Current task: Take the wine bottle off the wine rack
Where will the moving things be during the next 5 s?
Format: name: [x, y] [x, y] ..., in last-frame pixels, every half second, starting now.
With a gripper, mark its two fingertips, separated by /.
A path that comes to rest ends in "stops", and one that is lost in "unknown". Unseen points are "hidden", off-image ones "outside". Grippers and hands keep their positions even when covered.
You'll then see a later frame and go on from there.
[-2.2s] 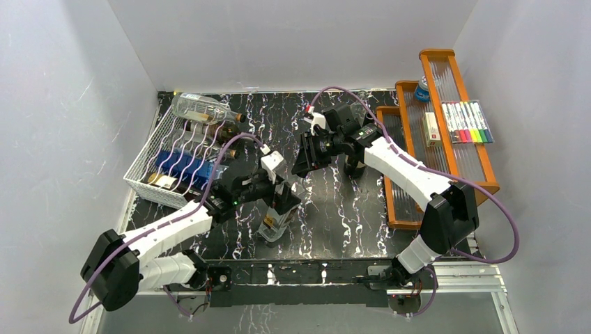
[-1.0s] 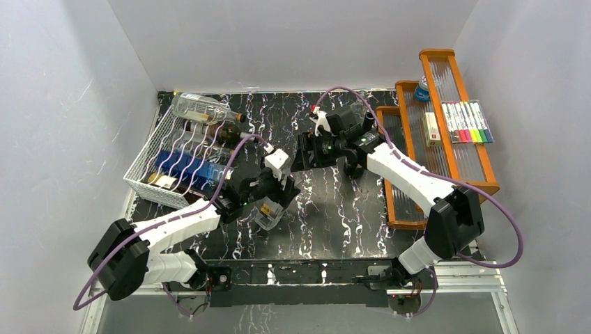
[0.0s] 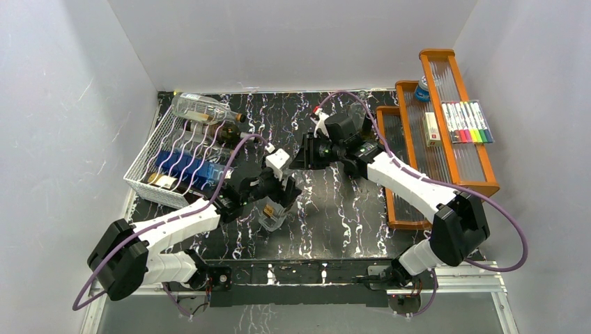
clear square labelled bottle: [278, 205] [303, 200] [331, 195] [348, 190] [360, 184] [363, 182] stops
robot's left gripper: [286, 176]/[300, 189] [289, 176]/[306, 195] [288, 176]/[304, 197] [282, 169]/[301, 189] [272, 165]/[294, 182] [270, 164]/[293, 180] [271, 161]/[294, 178] [269, 161]/[293, 177] [258, 159]/[283, 170] [228, 158]/[254, 160] [193, 155]/[219, 147]
robot's right gripper: [291, 166]/[298, 165] [309, 167]/[317, 164] [334, 170]/[343, 167] [352, 168]/[362, 166] [366, 160]/[376, 160] [368, 156]/[379, 156] [358, 161]/[384, 159] [357, 148]/[387, 145] [335, 127]/[363, 117] [289, 138]/[311, 127] [260, 164]/[281, 152]

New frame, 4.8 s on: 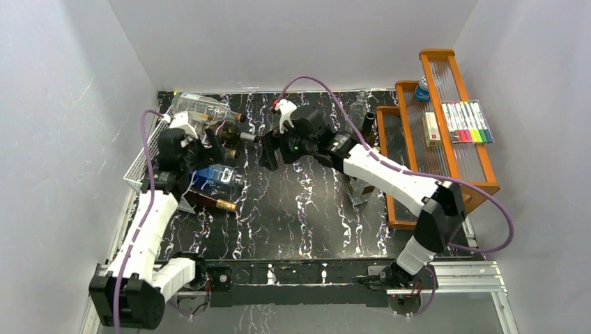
clear round glass bottle: [205, 110] [205, 110] [205, 110] [205, 110] [204, 108] [201, 106] [197, 106] [191, 108] hidden hidden [207, 129]
robot's left gripper: [195, 156]/[222, 148] [176, 149]/[200, 134] [210, 110]/[231, 121] [228, 108]/[239, 126] [238, 105]/[243, 117] [234, 94]/[238, 101] [212, 92]/[218, 97] [198, 91]/[206, 95] [195, 99]/[204, 102] [191, 94]/[200, 97] [202, 82]/[211, 82]
robot's right gripper: [261, 162]/[281, 150] [260, 168]/[280, 157] [263, 166]/[283, 154] [270, 165]/[291, 153] [274, 162]/[295, 150] [277, 161]/[298, 149] [278, 159]/[300, 146] [279, 158]/[301, 146] [279, 158]/[301, 146] [277, 161]/[298, 148] [280, 141]/[304, 127]

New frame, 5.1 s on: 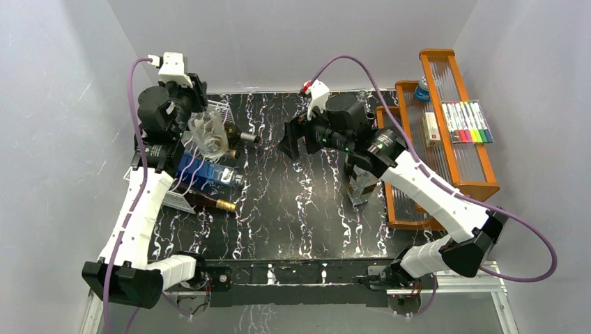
clear round glass bottle: [207, 129] [269, 142] [297, 146] [321, 149] stops
robot's left gripper: [196, 80]/[206, 81] [271, 100]/[278, 102] [322, 122]/[328, 126] [334, 113]/[340, 118] [332, 114]/[345, 125] [324, 107]/[345, 125] [304, 110]/[326, 131] [252, 121]/[279, 134] [200, 127]/[230, 126] [180, 121]/[212, 117] [163, 128]/[199, 125]
robot's right gripper: [279, 145]/[301, 131] [300, 124]/[328, 112] [320, 123]/[349, 111] [329, 125]/[359, 114] [330, 127]/[360, 116] [327, 130]/[357, 116] [325, 131]/[353, 116] [314, 132]/[341, 117] [289, 142]/[313, 127] [255, 163]/[276, 150] [223, 174]/[243, 163]

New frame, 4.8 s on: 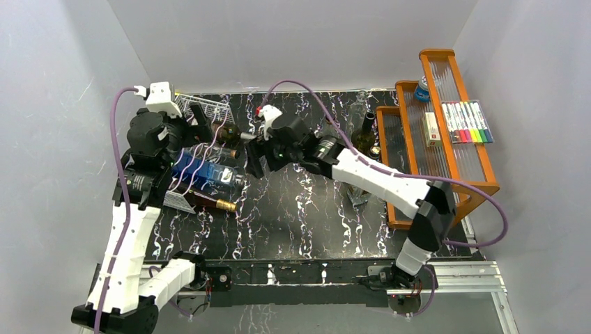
blue glass bottle: [197, 170] [197, 170] [197, 170] [197, 170] [199, 171] [217, 174] [230, 179] [244, 181] [254, 183] [259, 186] [263, 187]
robot's left gripper: [176, 121]/[209, 118] [161, 129]/[197, 126] [166, 128]/[202, 127] [171, 129]/[206, 129] [177, 129]/[211, 129] [183, 133]/[215, 132] [194, 143]/[225, 143] [219, 144]/[244, 153] [248, 154]/[264, 174] [274, 167]/[281, 195] [282, 168]/[286, 196]
robot's right gripper: [247, 169]/[269, 156] [217, 173]/[237, 162] [217, 171]/[236, 160] [232, 183]/[245, 169] [232, 191]/[241, 179] [238, 188]/[243, 182] [253, 185]/[258, 178] [269, 190]/[275, 184] [281, 192]/[288, 186] [286, 192]/[294, 186] [291, 193]/[298, 187]

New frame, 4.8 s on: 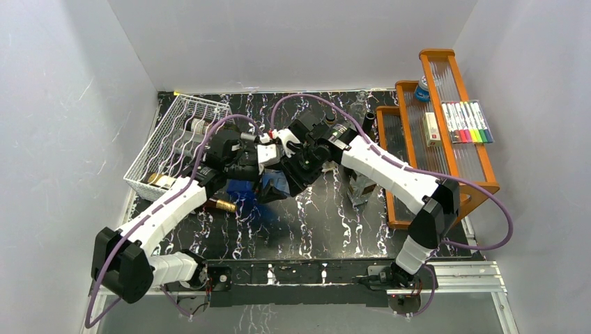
blue glass bottle: [261, 186] [265, 189] [270, 189] [287, 187] [315, 175] [334, 165] [341, 161] stops
robot's left gripper: [284, 170]/[288, 197] [298, 172]/[298, 197] [302, 176]/[303, 195] [313, 156]/[319, 172] [339, 136]/[347, 151] [349, 127]/[358, 140] [353, 128]/[361, 143] [349, 131]/[357, 146] [346, 126]/[359, 148] [342, 120]/[357, 146] [288, 128]/[309, 153]
robot's right gripper: [292, 194]/[299, 187] [296, 194]/[303, 187] [300, 192]/[308, 184] [319, 131]/[347, 114] [328, 131]/[357, 116] [340, 130]/[370, 116] [337, 131]/[367, 116] [331, 132]/[360, 117] [330, 132]/[359, 117] [327, 133]/[356, 118] [312, 134]/[339, 118]

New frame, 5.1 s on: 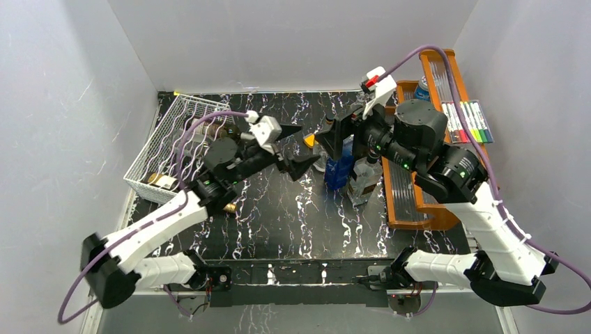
clear bottle with cork stopper: [202, 149] [202, 149] [202, 149] [202, 149] [202, 149] [202, 149] [202, 149] [202, 149] [202, 150] [210, 155] [236, 166]
robot's left gripper: [301, 126]/[320, 153] [196, 126]/[227, 127] [169, 123]/[200, 115] [159, 128]/[193, 121] [164, 132]/[197, 127] [165, 132]/[200, 128] [169, 131]/[203, 128] [171, 132]/[206, 129] [172, 134]/[206, 131] [175, 139]/[208, 136] [185, 143]/[216, 142]
robot's right gripper: [316, 134]/[343, 118] [277, 142]/[300, 126] [234, 189]/[251, 171] [225, 219]/[239, 202] [219, 215]/[232, 198] [232, 165]/[249, 151] [231, 169]/[246, 157] [219, 161]/[230, 152] [220, 164]/[225, 159] [237, 175]/[243, 170] [256, 183]/[262, 178]

